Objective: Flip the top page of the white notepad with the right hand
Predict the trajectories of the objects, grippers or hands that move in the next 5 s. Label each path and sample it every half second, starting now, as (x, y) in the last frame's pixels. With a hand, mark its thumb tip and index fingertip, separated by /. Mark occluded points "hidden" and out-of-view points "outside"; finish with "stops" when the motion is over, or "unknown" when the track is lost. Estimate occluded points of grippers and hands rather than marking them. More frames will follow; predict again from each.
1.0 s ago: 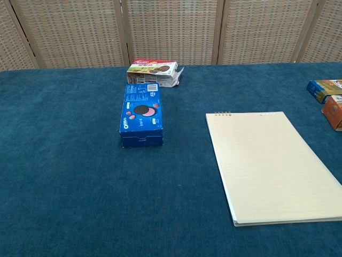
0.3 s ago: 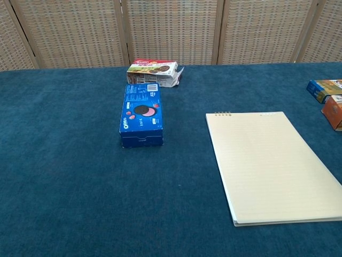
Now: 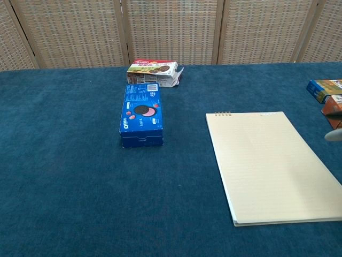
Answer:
white spiral notepad with cream cover: (273, 168) (273, 168) (273, 168) (267, 163) (258, 153) (254, 148) (261, 158) (280, 179) (290, 183) (292, 162) (293, 158)
right robot hand: (341, 187)/(325, 137) (341, 215)/(302, 164) (338, 219)/(297, 171) (330, 209)/(290, 162) (316, 182)/(278, 135) (299, 152)/(272, 121) (299, 147)/(290, 142) (325, 158)/(318, 154) (337, 144)/(333, 142) (326, 95)/(330, 99) (323, 87)/(329, 90)

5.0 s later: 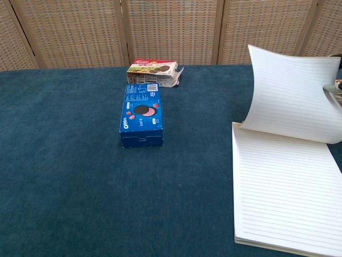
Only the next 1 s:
white spiral notepad with cream cover: (293, 158) (286, 162) (285, 165)

